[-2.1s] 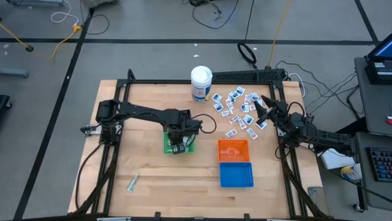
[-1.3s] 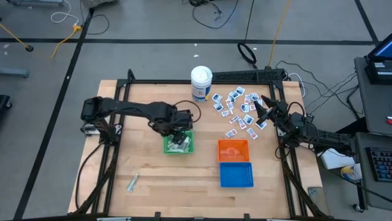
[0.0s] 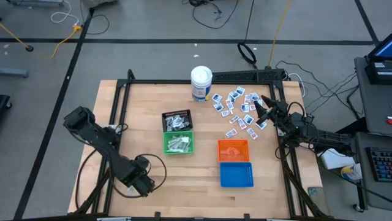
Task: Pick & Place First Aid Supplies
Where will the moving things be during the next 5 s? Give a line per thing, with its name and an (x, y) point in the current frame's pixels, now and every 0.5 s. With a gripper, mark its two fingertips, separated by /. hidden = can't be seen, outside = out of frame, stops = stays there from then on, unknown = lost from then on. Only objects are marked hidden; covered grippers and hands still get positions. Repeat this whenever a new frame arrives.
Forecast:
long silver-green sachet: (133, 182) (133, 182) (130, 182) (126, 181) (137, 169) (152, 155) (167, 140) (175, 142) (177, 142) stops
robot's left gripper: (130, 175)/(142, 183) (129, 171)/(138, 178) (136, 178)/(139, 179) (135, 179)/(135, 179) (126, 170)/(127, 170) (147, 155)/(147, 155) (173, 139)/(173, 139) (184, 145)/(184, 145) (184, 140)/(185, 147) (191, 117)/(195, 131) (164, 85)/(171, 95)

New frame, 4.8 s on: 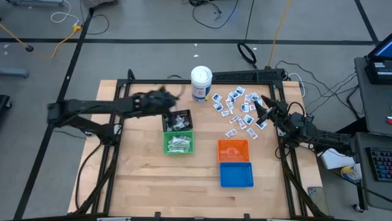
robot's left gripper: (182, 98)/(186, 110) (141, 80)/(151, 87) (134, 86)/(145, 92) (128, 85)/(138, 90) stops
robot's right gripper: (255, 102)/(262, 97) (255, 102)/(262, 97) (255, 102)/(262, 97) (255, 102)/(262, 97) (255, 102)/(262, 97) (255, 102)/(262, 97) (255, 102)/(262, 97) (257, 100)/(264, 96) (251, 101)/(259, 95) (241, 114)/(247, 107) (235, 132)/(243, 129)

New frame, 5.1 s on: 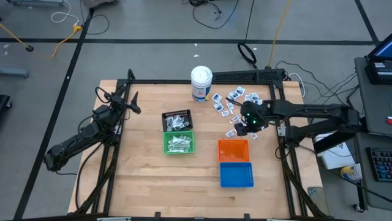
robot's right gripper: (238, 134)/(245, 131) (247, 128)/(256, 125) (251, 127)/(260, 125) (250, 132)/(258, 129) (250, 134)/(254, 132) (255, 130)/(255, 130) (257, 120)/(257, 120) (241, 123)/(241, 123) (238, 142)/(238, 142) (234, 149)/(234, 149) (235, 150)/(235, 146)

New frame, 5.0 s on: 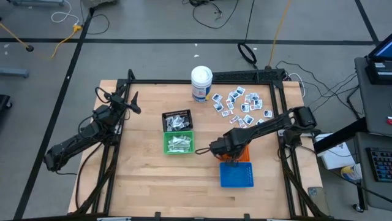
robot's right gripper: (235, 150)/(235, 146) (232, 144)/(237, 138) (233, 127)/(238, 123) (238, 120)/(243, 117) (240, 128)/(245, 125) (241, 127)/(246, 125) (242, 130)/(242, 130) (247, 125)/(247, 125) (245, 122)/(245, 122) (241, 138)/(241, 138) (237, 150)/(237, 150)

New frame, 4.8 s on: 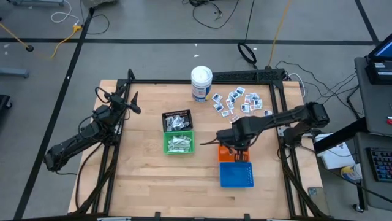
robot's right gripper: (241, 146)/(241, 146) (238, 146)/(238, 146) (238, 150)/(238, 145) (242, 143)/(243, 136) (247, 126)/(249, 119) (255, 108)/(258, 102) (252, 105)/(256, 100) (252, 108)/(256, 103) (255, 112)/(259, 108) (257, 111)/(257, 110) (260, 105)/(260, 105)

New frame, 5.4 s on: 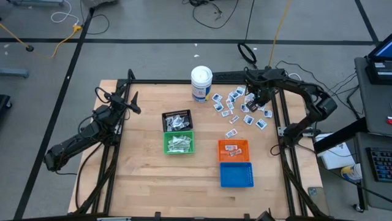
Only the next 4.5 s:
small red-and-white packet: (260, 102) hidden hidden hidden hidden hidden (234, 151) stops
robot's right gripper: (264, 104)/(264, 104) (255, 112)/(255, 112) (249, 132)/(249, 132) (238, 145)/(238, 145) (236, 148)/(237, 147) (234, 147)/(237, 141) (232, 132)/(238, 130) (239, 108)/(245, 108) (251, 90)/(256, 91) (247, 92)/(252, 93)

